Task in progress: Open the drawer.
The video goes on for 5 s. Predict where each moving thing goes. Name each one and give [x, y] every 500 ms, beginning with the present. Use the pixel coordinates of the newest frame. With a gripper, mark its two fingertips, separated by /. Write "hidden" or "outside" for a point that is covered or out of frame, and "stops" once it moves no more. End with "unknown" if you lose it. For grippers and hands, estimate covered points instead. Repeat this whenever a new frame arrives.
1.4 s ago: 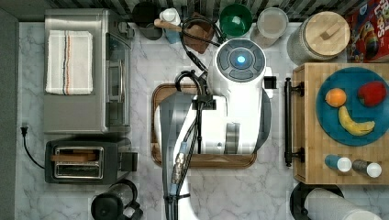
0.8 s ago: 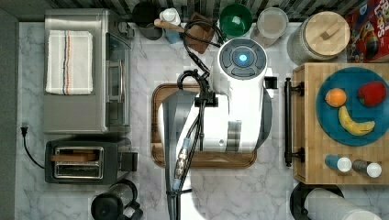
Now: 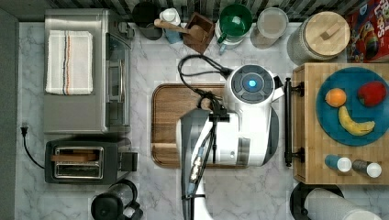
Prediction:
wooden drawer with black handle: [338, 123] [338, 123] [338, 123] [338, 123] [338, 123] [338, 123] [338, 123] [338, 123] [338, 123] [335, 123] [312, 123]
gripper: [252, 115]/[224, 107] [274, 120]/[244, 119] [299, 112]/[268, 112] [312, 111]/[281, 110] [311, 104]/[282, 103] [297, 116]/[272, 115] [295, 129]/[270, 128] [293, 127]/[268, 126] [293, 125]/[267, 124] [291, 125]/[266, 121] [266, 120]/[242, 115]

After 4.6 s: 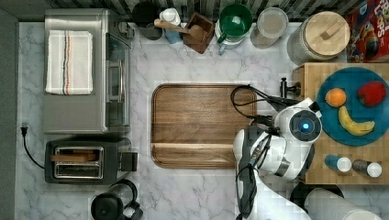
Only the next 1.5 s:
wooden drawer with black handle: [334, 123] [307, 123] [277, 123] [277, 123]
gripper: [288, 125]/[264, 120] [259, 119]/[235, 115] [230, 118]/[206, 116] [231, 122]/[207, 119]

